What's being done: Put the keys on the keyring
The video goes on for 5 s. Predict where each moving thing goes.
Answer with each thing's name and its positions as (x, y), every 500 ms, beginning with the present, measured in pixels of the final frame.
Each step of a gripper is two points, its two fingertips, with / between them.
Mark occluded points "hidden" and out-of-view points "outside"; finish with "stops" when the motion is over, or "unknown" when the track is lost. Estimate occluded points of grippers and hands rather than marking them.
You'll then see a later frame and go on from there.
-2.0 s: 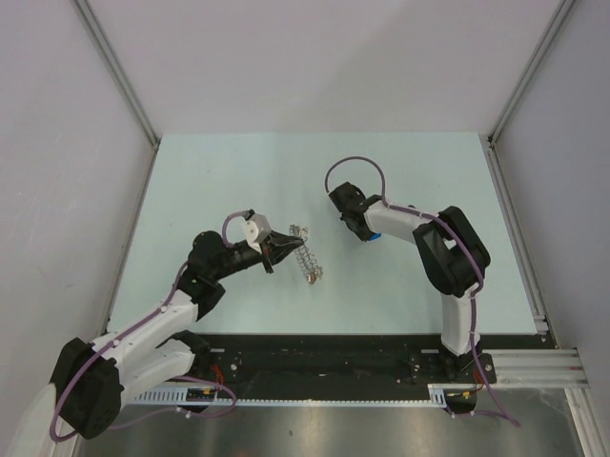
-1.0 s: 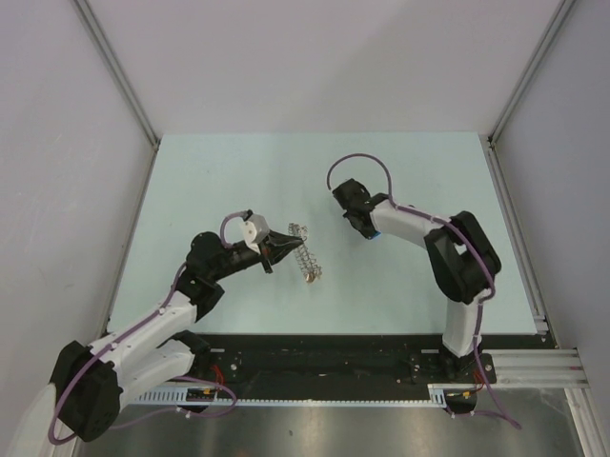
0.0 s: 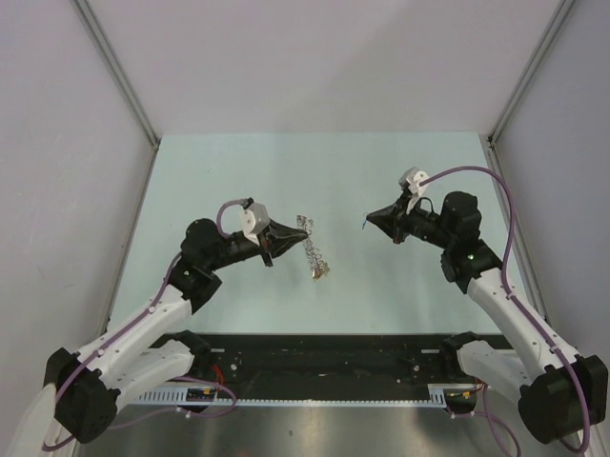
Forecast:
metal disc with keyrings: (312, 246) (316, 260) (314, 268) (310, 271) (309, 274) stops
blue tagged key: (364, 222) (352, 243) (333, 269) (326, 273) (322, 274) (321, 273) stops
yellow tagged key: (317, 274) (317, 291) (310, 299) (305, 301) (307, 304) stops
robot's left gripper: (307, 234)/(307, 234) (310, 248)/(310, 248) (313, 258)/(313, 258) (309, 264)/(309, 264) stops
robot's right gripper: (368, 215)/(368, 215) (355, 231)/(355, 231) (333, 264)/(333, 264) (324, 268)/(324, 268) (321, 268)/(321, 268) (320, 267)/(320, 267) stops

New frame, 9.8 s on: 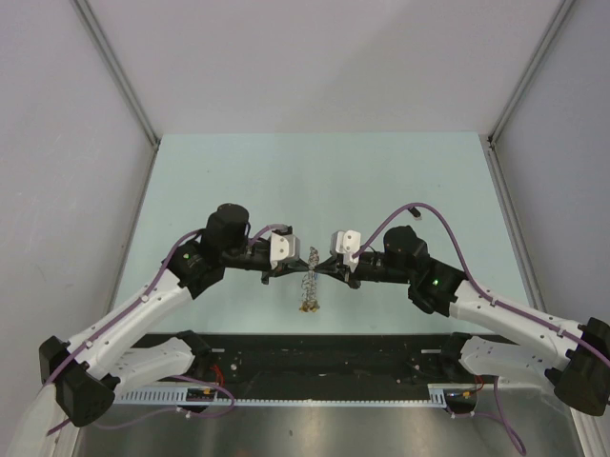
metal disc with keyrings: (311, 278) (311, 277) (311, 276) (311, 271) (311, 264) (311, 260) (313, 262) (313, 262) (312, 263) (313, 267) (313, 279)
blue tagged key: (314, 275) (314, 274) (315, 273) (316, 269) (315, 264) (315, 260) (317, 261) (317, 261) (316, 261) (317, 263) (327, 270)
yellow tagged key: (308, 308) (309, 306) (309, 304) (308, 300) (308, 294) (309, 291) (312, 292) (312, 292) (308, 292) (311, 296) (301, 303)
robot's left gripper: (309, 269)/(309, 269) (309, 268)/(309, 268) (309, 267)/(309, 267) (308, 256)/(308, 256) (309, 252)/(309, 252) (311, 247)/(311, 247) (312, 249)/(312, 249) (312, 249)/(312, 249) (312, 248)/(312, 248) (310, 247)/(311, 251) (309, 250)/(309, 263)
robot's right gripper: (314, 268)/(314, 268) (314, 267)/(314, 267) (315, 267)/(315, 267) (316, 262)/(316, 262) (314, 260)/(314, 259) (314, 267)/(316, 257) (319, 261)/(322, 248) (317, 255)/(318, 250) (314, 255)/(314, 250) (316, 257)/(316, 257) (318, 262)/(318, 262)

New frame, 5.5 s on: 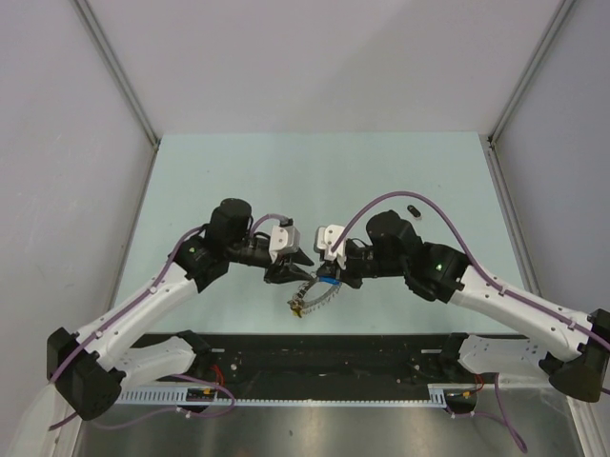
metal disc with keyrings: (318, 288) (315, 289) (316, 284) (318, 280) (321, 277) (317, 274) (317, 276) (320, 280) (318, 284) stops
yellow tagged key: (296, 310) (306, 314) (315, 313) (324, 308) (328, 304) (320, 303) (317, 305) (319, 310) (319, 313) (326, 315) (332, 312)
robot's left gripper: (314, 266)/(313, 278) (316, 278)/(316, 278) (320, 269)/(320, 269) (320, 263)/(320, 263) (318, 263)/(318, 263) (317, 257)/(318, 258) (314, 249)/(316, 259) (314, 253)/(314, 270) (317, 267)/(316, 277) (318, 274)/(318, 274) (319, 271)/(319, 271)

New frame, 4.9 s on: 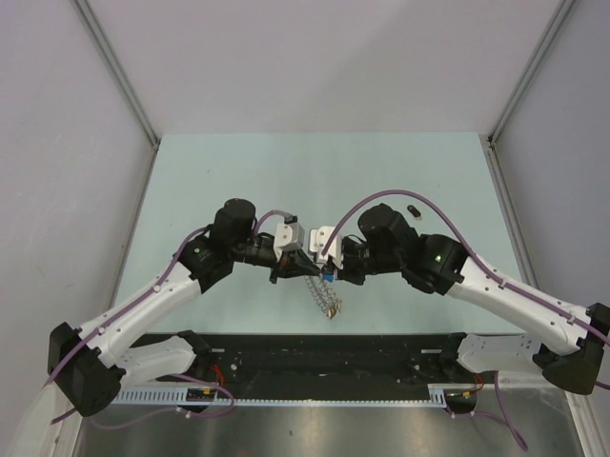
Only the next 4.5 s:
metal disc with keyrings: (319, 288) (321, 288) (318, 286) (320, 278) (324, 249) (325, 226) (332, 234) (338, 242) stops
blue tagged key: (328, 277) (330, 273) (327, 273) (326, 267) (328, 240) (332, 231) (338, 261) (343, 275) stops
yellow tagged key: (332, 312) (334, 309) (329, 308) (323, 306) (312, 270) (308, 232) (308, 241) (306, 255) stops
robot's left gripper: (319, 272)/(319, 272) (319, 269)/(319, 269) (317, 268)/(317, 268) (306, 235)/(312, 252) (259, 197)/(287, 221) (212, 192)/(247, 195) (203, 196)/(239, 198) (172, 229)/(209, 230) (169, 242)/(205, 242) (169, 243)/(205, 243)
robot's right gripper: (323, 270)/(323, 270) (327, 271)/(327, 271) (322, 275)/(322, 275) (322, 275)/(322, 275) (323, 233)/(323, 233) (324, 210)/(324, 210) (333, 255)/(339, 251) (365, 227)/(397, 219) (452, 229)/(492, 236) (473, 241)/(512, 253)

